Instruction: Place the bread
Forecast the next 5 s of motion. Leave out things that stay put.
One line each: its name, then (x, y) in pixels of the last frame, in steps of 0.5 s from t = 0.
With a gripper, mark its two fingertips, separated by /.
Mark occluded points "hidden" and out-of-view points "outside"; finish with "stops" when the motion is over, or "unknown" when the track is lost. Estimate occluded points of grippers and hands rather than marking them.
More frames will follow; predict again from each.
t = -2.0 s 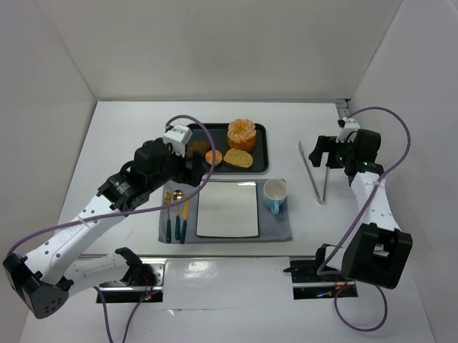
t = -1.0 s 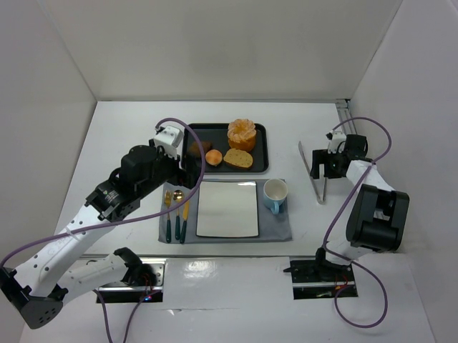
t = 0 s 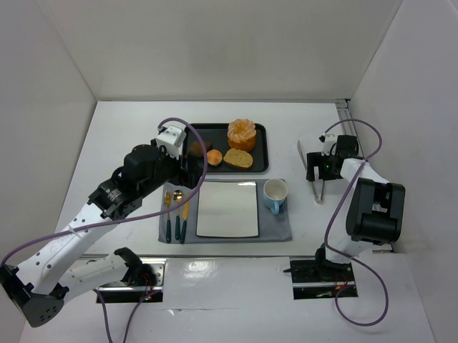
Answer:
metal tongs: (316, 171) (314, 171) (314, 171) (314, 168) (316, 158) (315, 146) (304, 133) (286, 137) (275, 150) (260, 157) (256, 164)
robot's right gripper: (307, 178)/(327, 176) (304, 181)/(324, 179) (305, 180)/(323, 179) (311, 179)/(317, 178) (313, 166)/(319, 165) (314, 154)/(322, 152) (306, 135)/(315, 132) (285, 143)/(294, 139) (278, 157)/(285, 152) (263, 165)/(269, 156) (258, 171)/(264, 162)

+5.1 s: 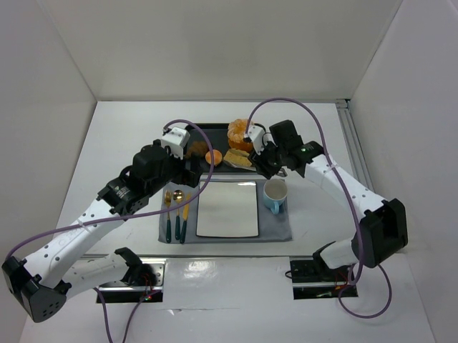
bread slice: (238, 159) (238, 159) (237, 159) (237, 158) (237, 158) (238, 156) (238, 156) (236, 152) (226, 153) (225, 186) (226, 204)
metal tongs: (255, 165) (255, 166) (253, 167) (251, 167) (253, 167) (255, 167) (255, 167) (253, 164) (251, 168) (253, 193) (254, 206)
robot's right gripper: (258, 172)/(264, 163) (257, 173)/(263, 164) (254, 175)/(260, 166) (253, 175)/(260, 166) (256, 174)/(262, 165) (258, 172)/(262, 166) (258, 172)/(262, 167) (257, 169)/(260, 164) (256, 172)/(259, 166) (260, 201)/(262, 195) (262, 209)/(263, 203)

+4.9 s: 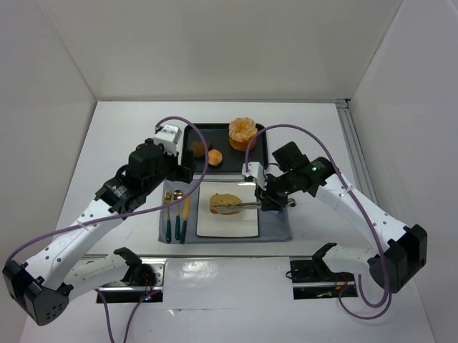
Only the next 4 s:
metal tongs: (254, 206) (255, 207) (254, 210) (255, 203) (271, 166) (319, 156) (321, 166) (321, 170) (321, 172)
robot's right gripper: (262, 209)/(263, 203) (262, 211)/(263, 205) (262, 214)/(263, 204) (261, 210)/(263, 199) (276, 174)/(282, 165) (319, 164)/(327, 162) (318, 174)/(328, 173) (314, 178)/(330, 177) (317, 179)/(336, 179)

